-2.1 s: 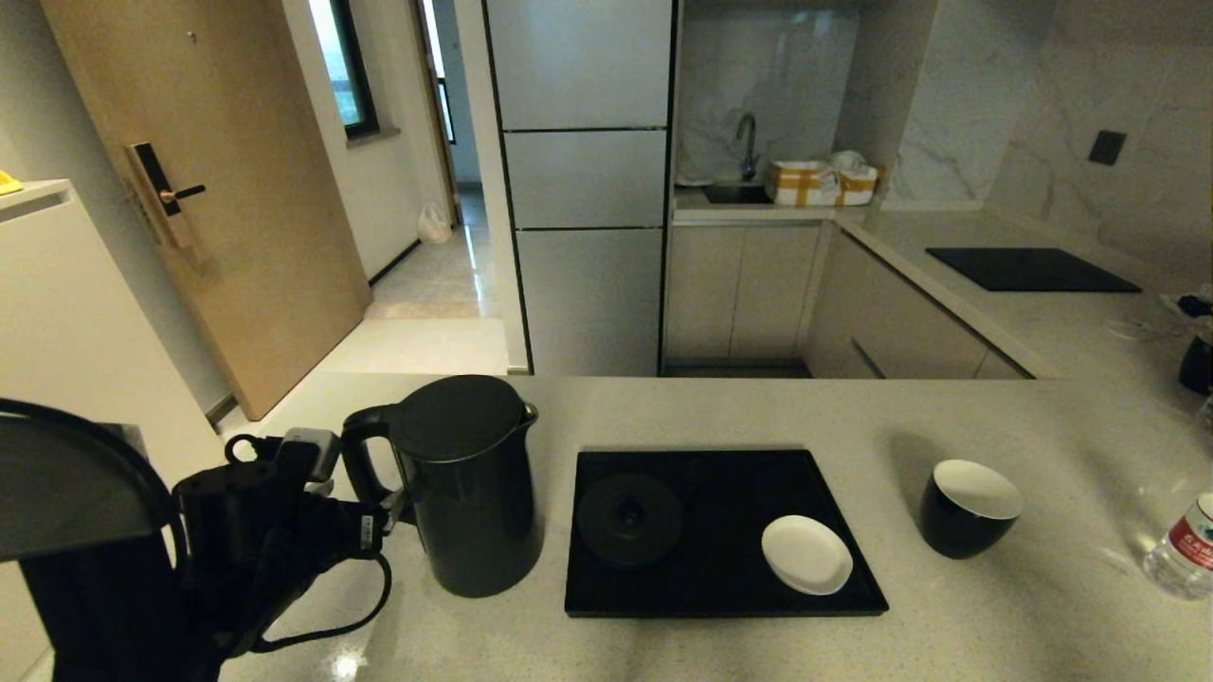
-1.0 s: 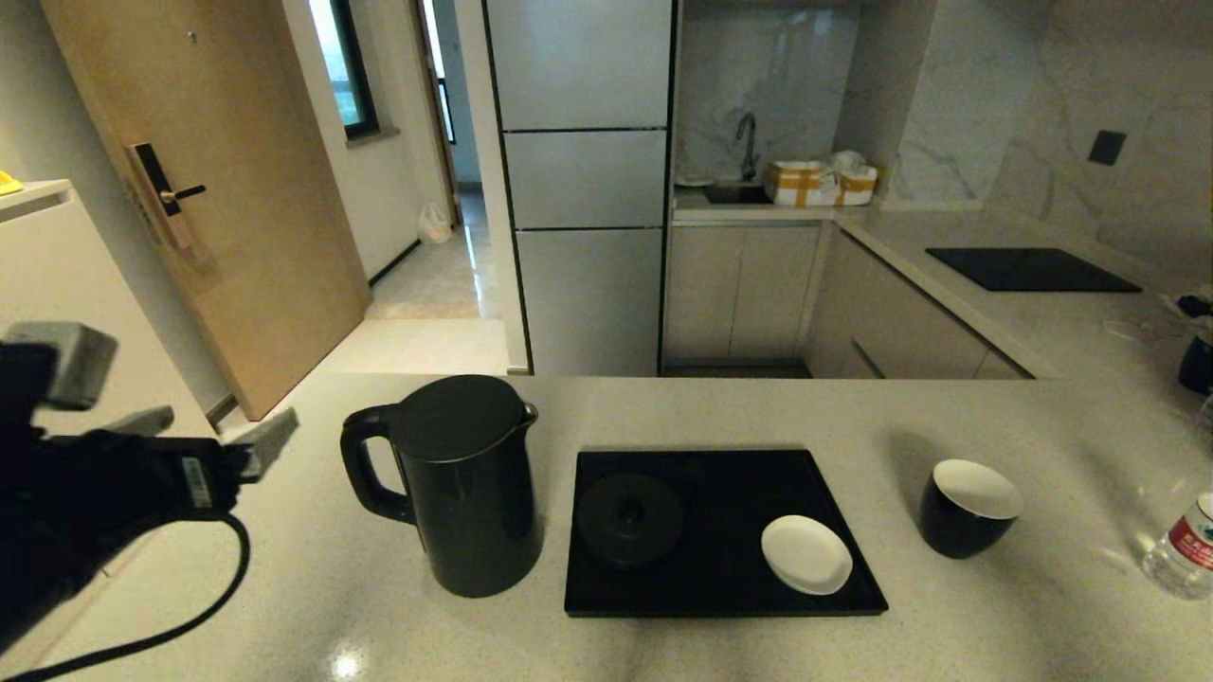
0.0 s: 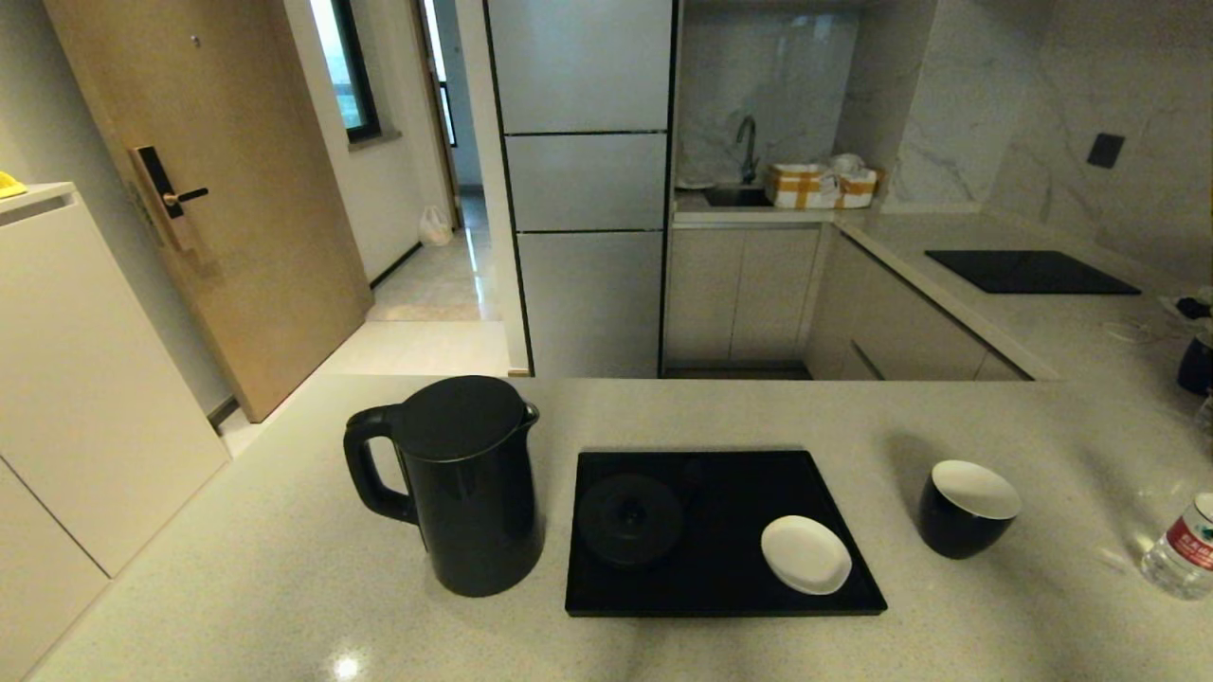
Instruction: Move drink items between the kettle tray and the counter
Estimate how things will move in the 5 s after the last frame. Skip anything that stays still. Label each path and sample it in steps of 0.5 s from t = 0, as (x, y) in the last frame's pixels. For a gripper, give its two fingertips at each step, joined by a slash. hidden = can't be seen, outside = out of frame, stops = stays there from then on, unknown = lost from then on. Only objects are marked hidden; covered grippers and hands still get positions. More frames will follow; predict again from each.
robot's left gripper: outside outside outside outside (201, 586)/(205, 586) (274, 526)/(332, 527) (292, 496)/(374, 498) (318, 461)/(404, 466) (331, 464)/(416, 469) (345, 452)/(412, 456) (368, 449)/(387, 450)

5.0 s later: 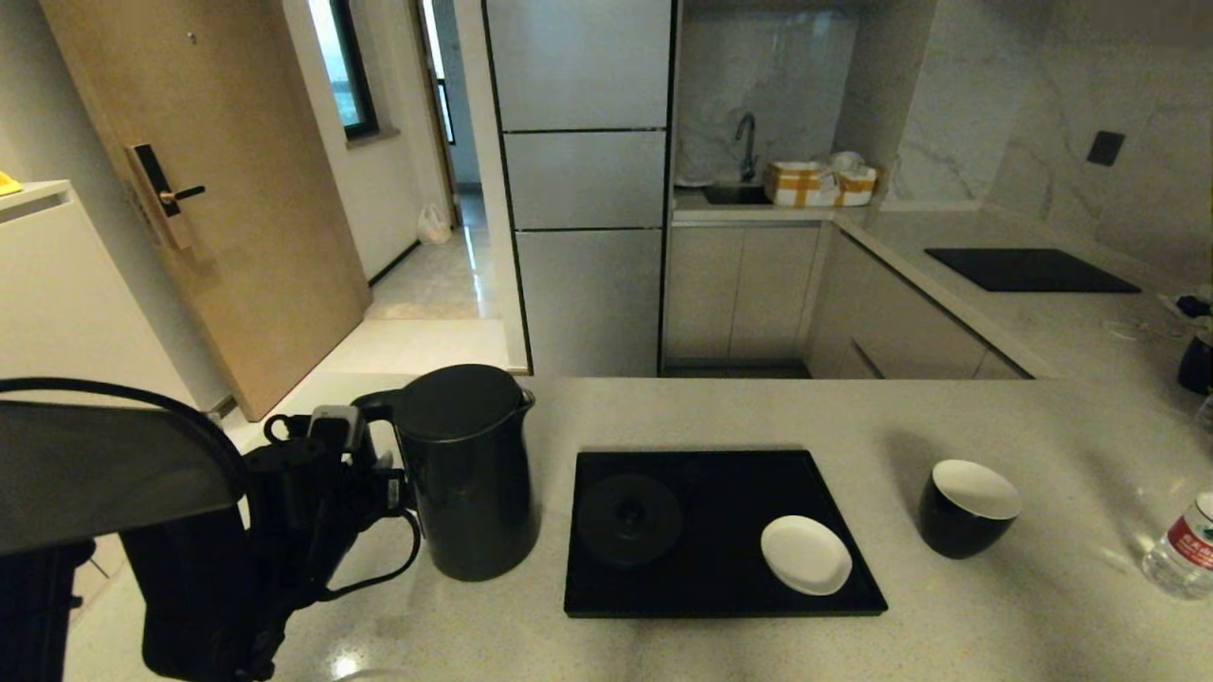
black electric kettle: (459, 468) (473, 466) (489, 437) (539, 422) (609, 428) (626, 437) (630, 445) stops
robot's left gripper: (368, 449)/(387, 450) (379, 442)/(398, 443) (394, 405)/(413, 405) (433, 369)/(452, 368) (517, 374)/(535, 375) (532, 390)/(550, 391) (537, 411)/(554, 413) (534, 434)/(550, 437) (516, 437)/(561, 445) (506, 421)/(574, 433) (449, 380)/(497, 385)

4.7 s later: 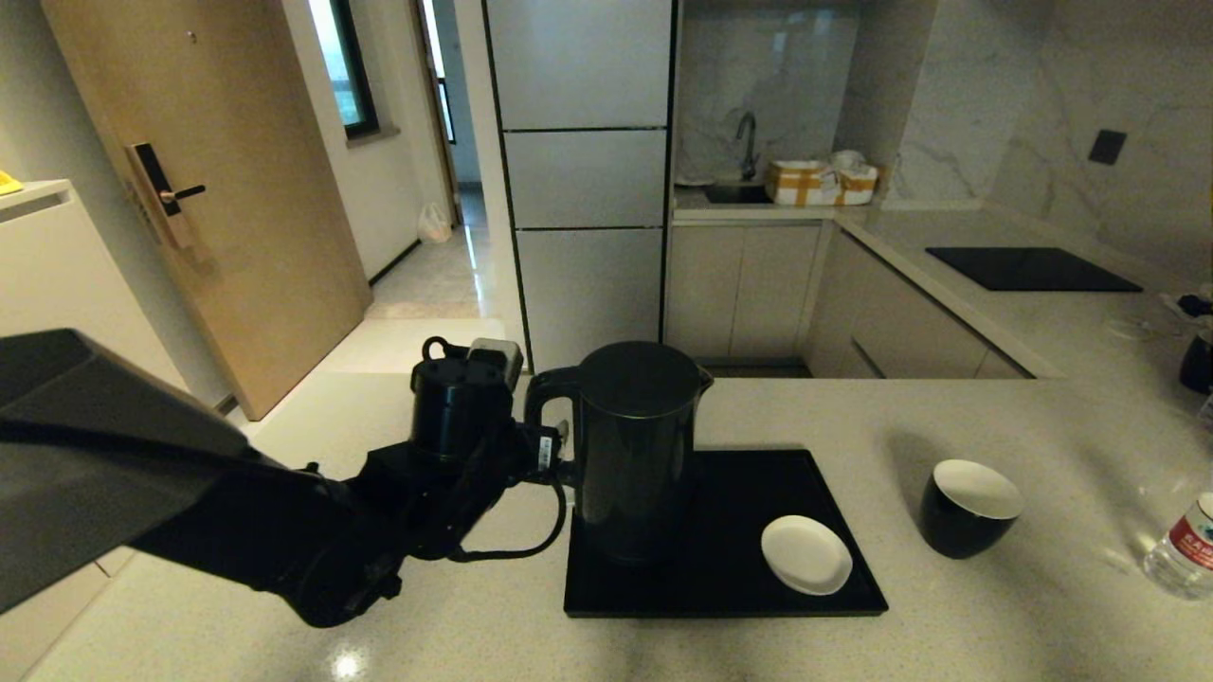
robot's left gripper: (497, 408)/(566, 419) (338, 339)/(342, 339) outside outside outside stops
robot's right gripper: outside outside outside outside outside outside outside outside outside outside (1195, 494)/(1199, 495)

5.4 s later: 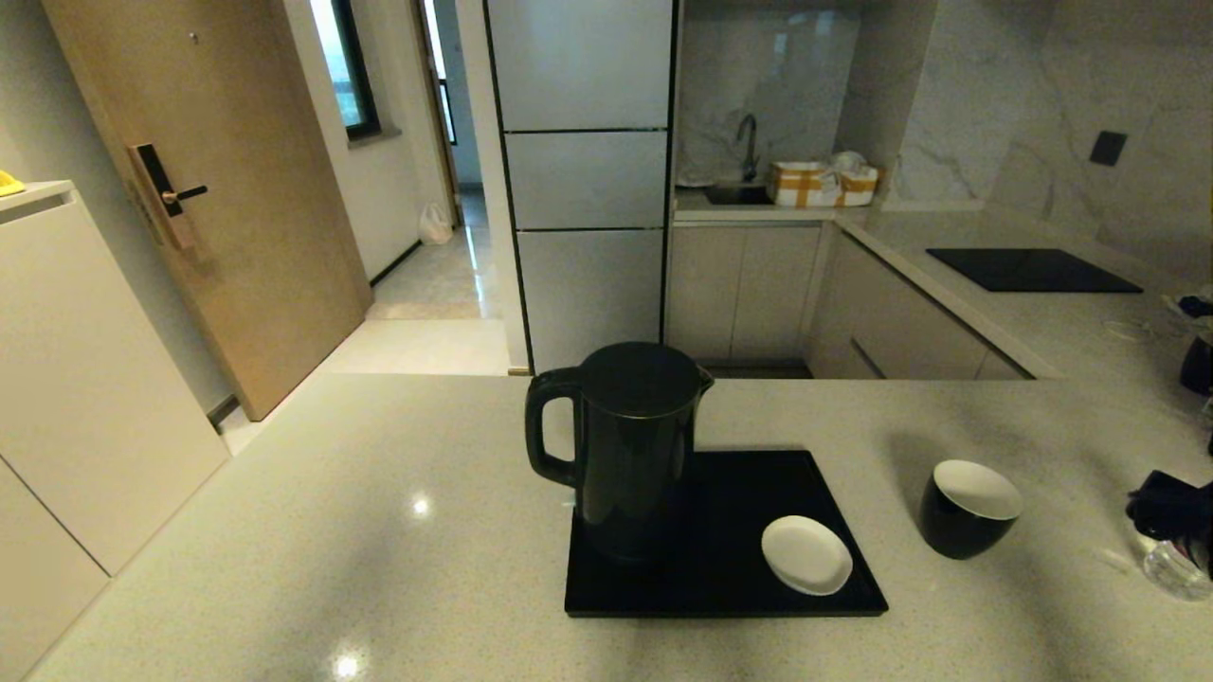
water bottle with red cap: (1200, 534) (1200, 534) (1203, 531) (1202, 528) (1194, 496) (1183, 449) (1073, 328) (963, 365) (853, 402) (778, 427) (780, 430)
robot's right gripper: (1157, 490)/outside (1185, 498)/outside (1199, 496)/outside (1178, 485)/outside (1184, 485)/outside (1191, 454)/outside (1049, 293)/(1108, 309) (877, 331)/(924, 340) (776, 386)/(814, 393) (754, 412)/(790, 417) (749, 419)/(800, 424)

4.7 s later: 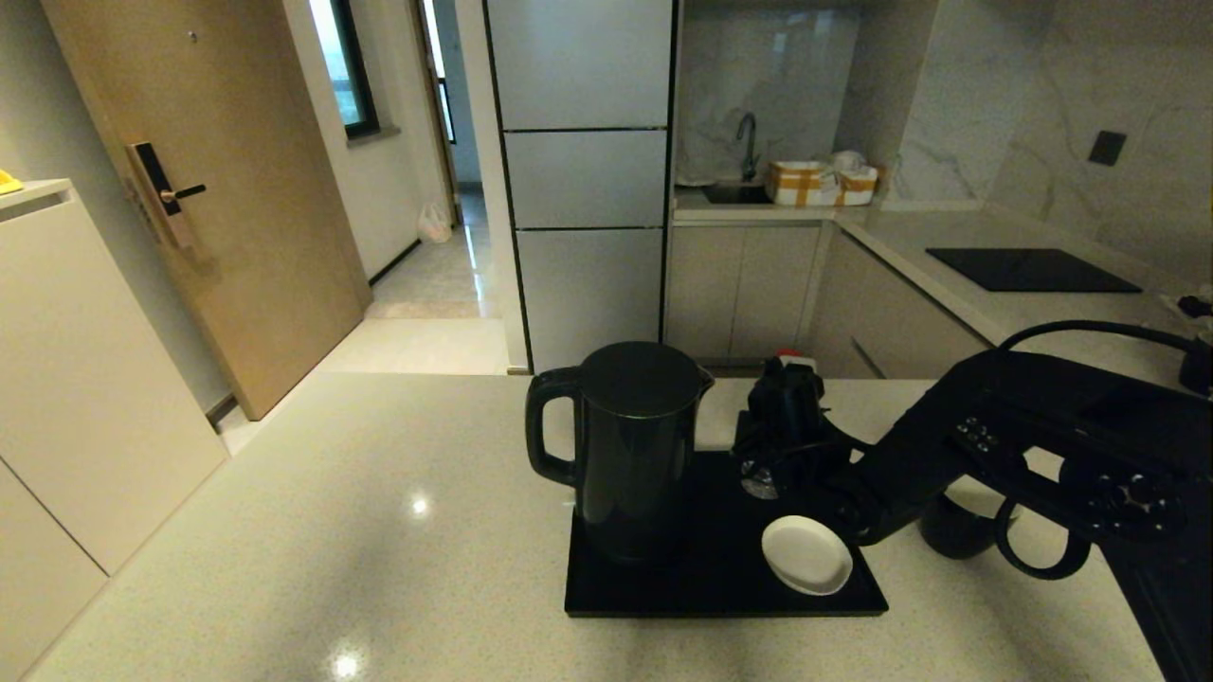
robot's right gripper: (754, 415)/(791, 420) (749, 422)/(810, 428) (760, 442)/(836, 447) (782, 445)/(870, 452) (931, 448)/(987, 455) outside outside (982, 646)/(986, 647) (963, 570)/(969, 571) (937, 554)/(1004, 575) (915, 547)/(1004, 575)

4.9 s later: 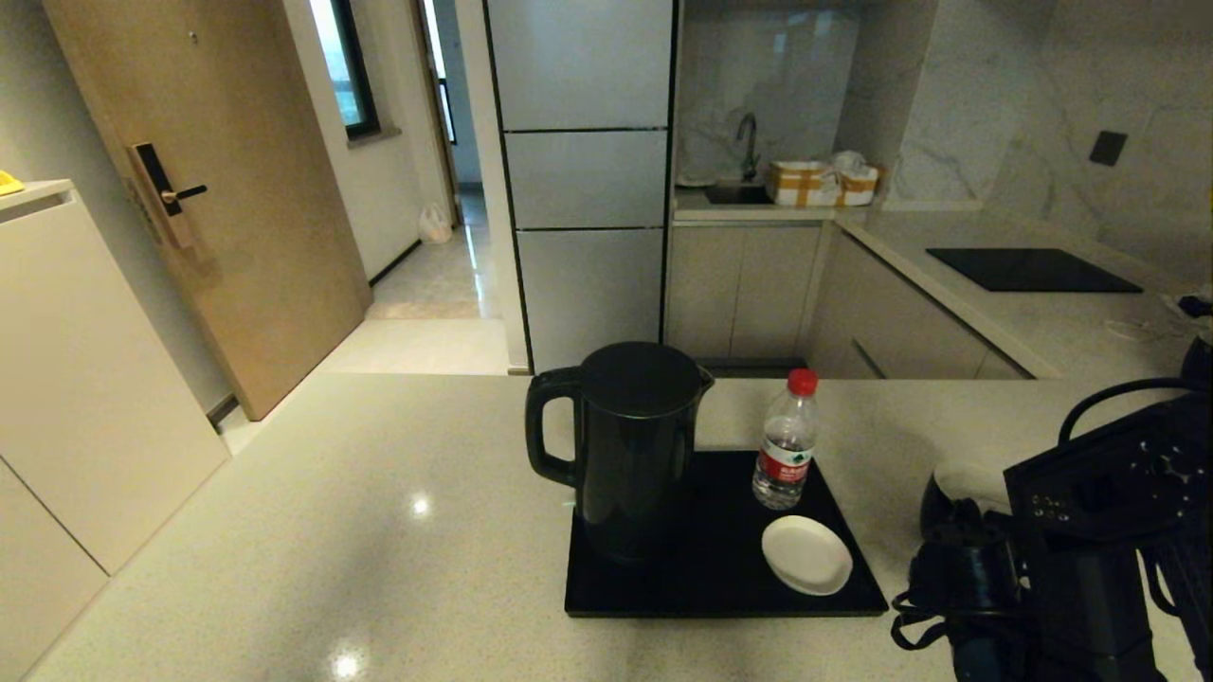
black cup with white interior: (968, 508) (968, 508) (968, 508) (968, 508) (968, 506) (968, 503) (968, 500) (973, 497) (946, 499) (880, 510) (832, 522)
robot's right gripper: (921, 549)/(1007, 576) (914, 535)/(1009, 563) (914, 514)/(1007, 536) (908, 506)/(998, 525) (913, 498)/(1002, 515) (912, 494)/(1001, 511) (919, 496)/(992, 510) (924, 495)/(998, 509) (904, 501)/(979, 512) (827, 522)/(903, 519) (781, 538)/(852, 529)

